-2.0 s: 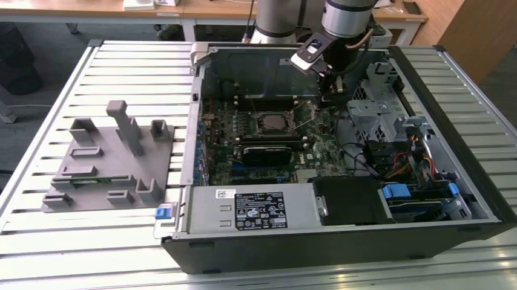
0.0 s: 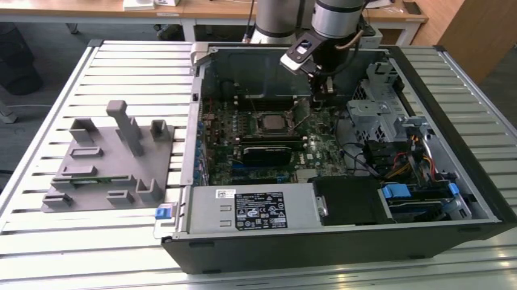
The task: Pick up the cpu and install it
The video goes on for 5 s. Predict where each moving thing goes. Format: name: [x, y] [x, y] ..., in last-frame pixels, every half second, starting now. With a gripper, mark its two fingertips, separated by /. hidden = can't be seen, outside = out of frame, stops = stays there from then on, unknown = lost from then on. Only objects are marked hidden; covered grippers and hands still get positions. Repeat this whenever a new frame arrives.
metal CPU socket retention frame: [301, 114] [297, 113] [294, 112] [291, 111] [285, 113] [275, 122] stops
gripper: [313, 109]/[312, 108] [309, 109]/[309, 109] [304, 109]/[304, 109] [301, 109]/[301, 109] [298, 110]/[298, 110] [294, 110]/[294, 110] [288, 112]/[288, 112] [278, 113]/[278, 113] [272, 114]/[272, 114] [267, 116]/[267, 116] [264, 118]/[264, 118]

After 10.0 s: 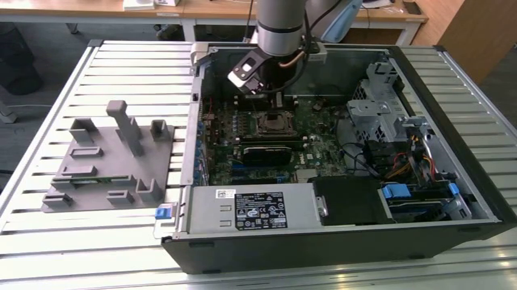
gripper: [272, 120]/[272, 120] [273, 120]/[273, 120] [274, 120]/[274, 120] [274, 119]/[274, 118] [275, 114]/[274, 114] [275, 109]/[275, 109] [276, 103]/[276, 103] [277, 99]/[277, 99] stops

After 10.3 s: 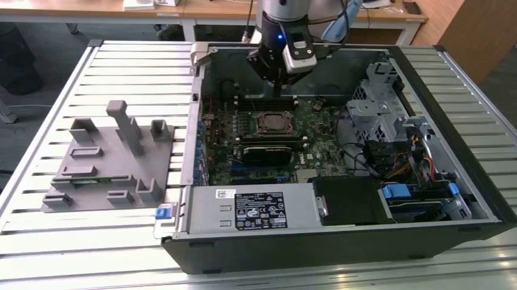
gripper: [277, 97]/[277, 97] [277, 97]/[276, 97] [276, 97]/[276, 97] [276, 97]/[276, 97] [274, 97]/[273, 97] [268, 98]/[268, 98] [263, 99]/[263, 99] [257, 100]/[257, 100] [253, 100]/[252, 100] [248, 101]/[248, 101] [244, 102]/[244, 102]

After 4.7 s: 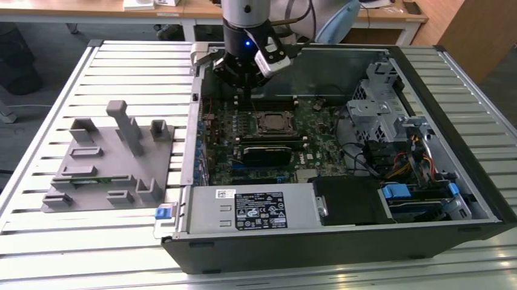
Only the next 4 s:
thin metal socket lever: [254, 106] [254, 106] [254, 106] [254, 106] [255, 105] [257, 104] [267, 106] stops
gripper: [246, 101]/[246, 101] [243, 102]/[243, 102] [242, 100]/[242, 100] [243, 97]/[242, 97] [246, 96]/[245, 96] [252, 96]/[252, 96] [261, 95]/[261, 95] stops

